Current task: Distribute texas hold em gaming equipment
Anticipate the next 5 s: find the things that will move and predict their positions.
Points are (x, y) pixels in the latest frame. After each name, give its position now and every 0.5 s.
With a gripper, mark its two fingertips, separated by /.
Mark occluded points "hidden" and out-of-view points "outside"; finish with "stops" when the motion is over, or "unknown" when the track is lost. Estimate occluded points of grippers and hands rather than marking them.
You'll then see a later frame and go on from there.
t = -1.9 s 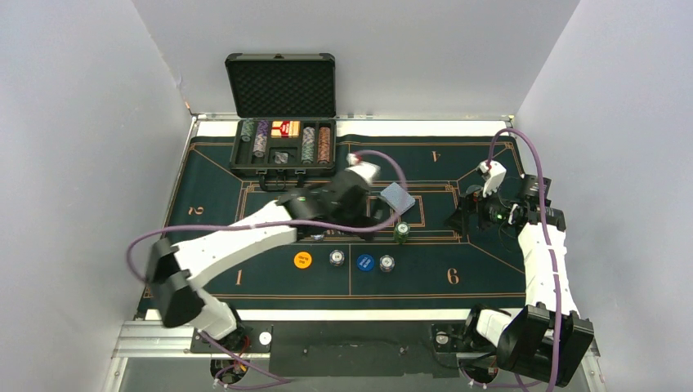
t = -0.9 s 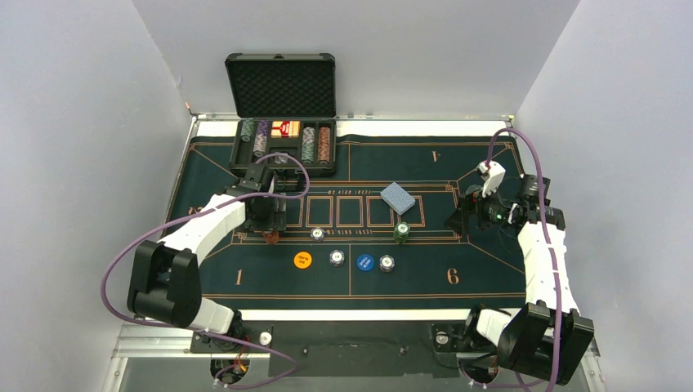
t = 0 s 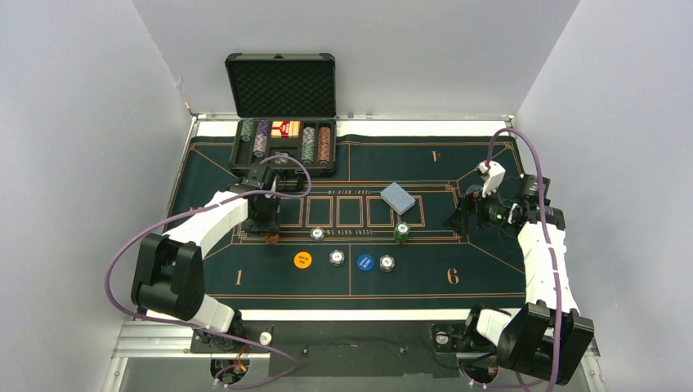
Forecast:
red poker chip stack: (269, 230) hidden hidden hidden (283, 257) stops
left gripper: (259, 230)/(276, 230) (255, 223)/(273, 223) (264, 232)/(284, 233) (270, 258)/(289, 259) (272, 258)/(292, 259) (270, 257)/(296, 258) (266, 238)/(296, 239) (259, 230)/(288, 231) (257, 232)/(283, 232) stops

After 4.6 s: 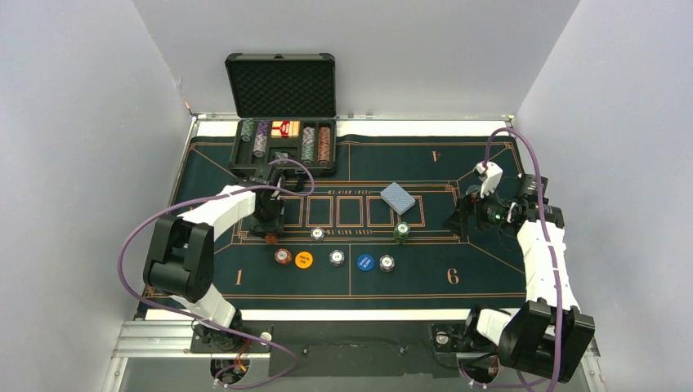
red poker chip stack: (270, 233) (268, 228) (294, 241) (325, 258) (355, 274) (362, 277) stops
left gripper: (261, 233)/(279, 233) (259, 228)/(278, 228) (285, 240)/(303, 242) (316, 256)/(334, 260) (347, 271)/(364, 278) (352, 273)/(374, 281) (352, 265)/(378, 274) (322, 242)/(349, 248) (250, 232)/(276, 231) (245, 231)/(271, 229) (245, 231)/(271, 228)
right gripper: (444, 223)/(465, 238) (444, 223)/(465, 238) (444, 223)/(465, 239) (444, 224)/(465, 239) (444, 224)/(465, 239) (444, 224)/(465, 239) (443, 227)/(463, 241) (428, 234)/(448, 238) (396, 235)/(415, 223) stops

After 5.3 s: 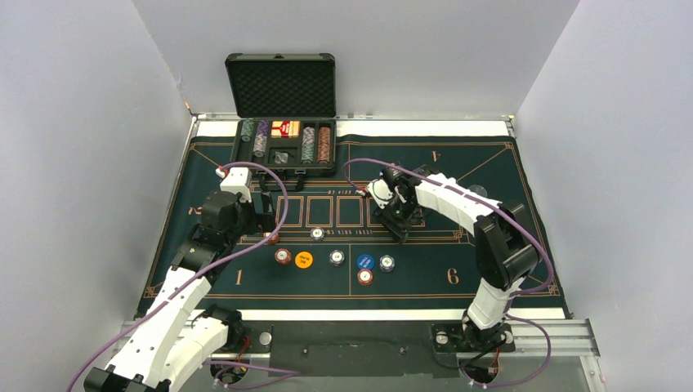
green poker chip stack: (402, 230) hidden hidden hidden hidden (479, 215) hidden hidden hidden hidden hidden
right gripper: (396, 235)/(409, 224) (408, 223)/(422, 213) (479, 216)/(494, 207) (474, 209)/(493, 203) (466, 199)/(490, 197) (442, 200)/(468, 193) (393, 236)/(412, 226) (392, 240)/(409, 227) (394, 240)/(409, 228) stops

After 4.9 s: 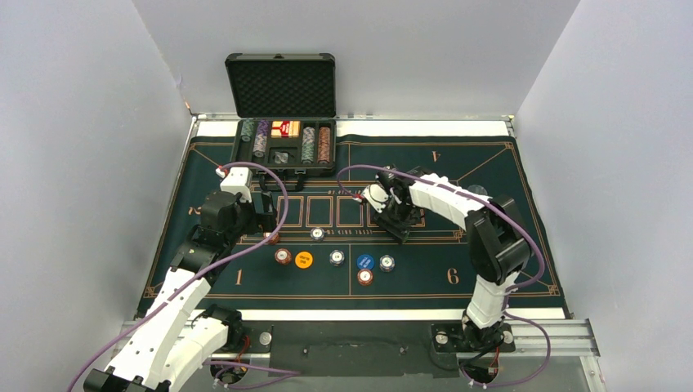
green poker chip stack: (402, 233) (416, 225) (469, 227) (491, 230) (489, 231) (488, 232) (488, 232) hidden hidden hidden (488, 232)
left gripper: (246, 231)/(272, 228) (246, 231)/(272, 228) (246, 231)/(272, 228) (246, 231)/(272, 228) (246, 231)/(272, 228) (246, 231)/(273, 228) (248, 231)/(275, 228) (245, 230)/(271, 228) (253, 229)/(279, 227) (259, 233)/(287, 231) (257, 235)/(285, 234)
right gripper: (396, 238)/(409, 227) (411, 230)/(424, 219) (463, 232)/(477, 222) (484, 234)/(498, 225) (481, 236)/(499, 225) (461, 237)/(481, 230) (417, 239)/(439, 242) (384, 258)/(407, 257) (376, 251)/(401, 248) (388, 240)/(411, 235) (394, 240)/(416, 233)

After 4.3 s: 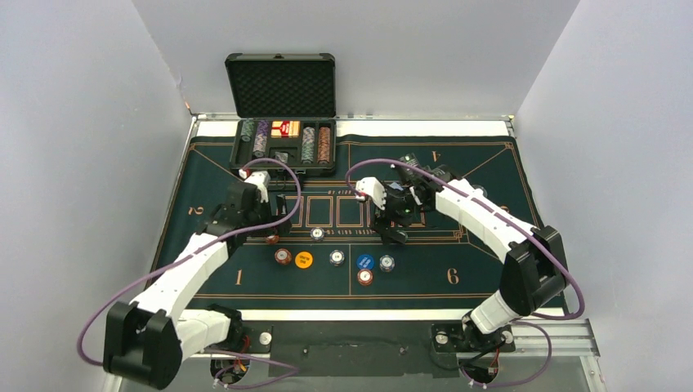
red poker chip stack: (271, 236) (271, 236) (271, 236) (271, 236) (269, 232) (269, 230) (325, 232) (381, 235) (424, 238) stops
left gripper: (260, 233)/(288, 231) (258, 235)/(286, 233) (257, 236)/(284, 235) (261, 236)/(280, 235) (259, 232)/(279, 232) (259, 230)/(279, 230) (316, 231)/(334, 234) (372, 233)/(390, 237) (416, 235)/(433, 241) (383, 203)/(405, 207) (330, 185)/(357, 185)
right gripper: (386, 240)/(409, 235) (392, 240)/(415, 234) (397, 240)/(419, 233) (397, 244)/(419, 237) (400, 242)/(422, 236) (404, 241)/(425, 235) (428, 238)/(449, 238) (453, 235)/(473, 240) (472, 233)/(493, 243) (462, 241)/(483, 249) (444, 245)/(465, 248)

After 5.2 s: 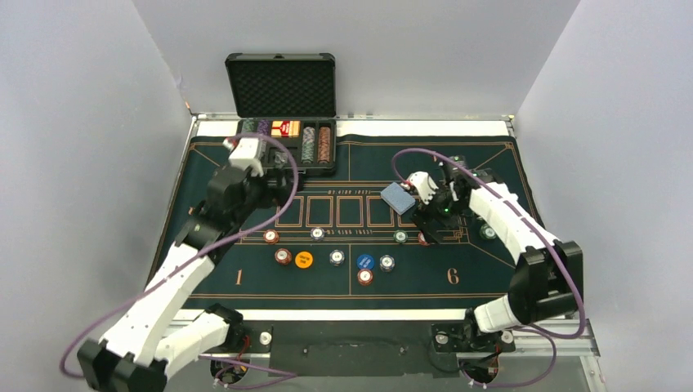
red poker chip stack: (424, 238) (424, 238) (424, 238) (424, 238) (427, 238) (433, 237) (445, 236) (474, 228) (492, 220) (497, 213) (497, 213)
left gripper: (271, 201)/(299, 195) (251, 227)/(278, 225) stops
right gripper: (423, 239)/(444, 233) (417, 244)/(435, 231) (417, 244)/(434, 232) (419, 244)/(432, 233) (421, 244)/(434, 233) (427, 243)/(440, 232) (439, 242)/(452, 231) (467, 233)/(481, 223) (485, 225)/(500, 215) (491, 216)/(505, 207) (488, 213)/(507, 205)

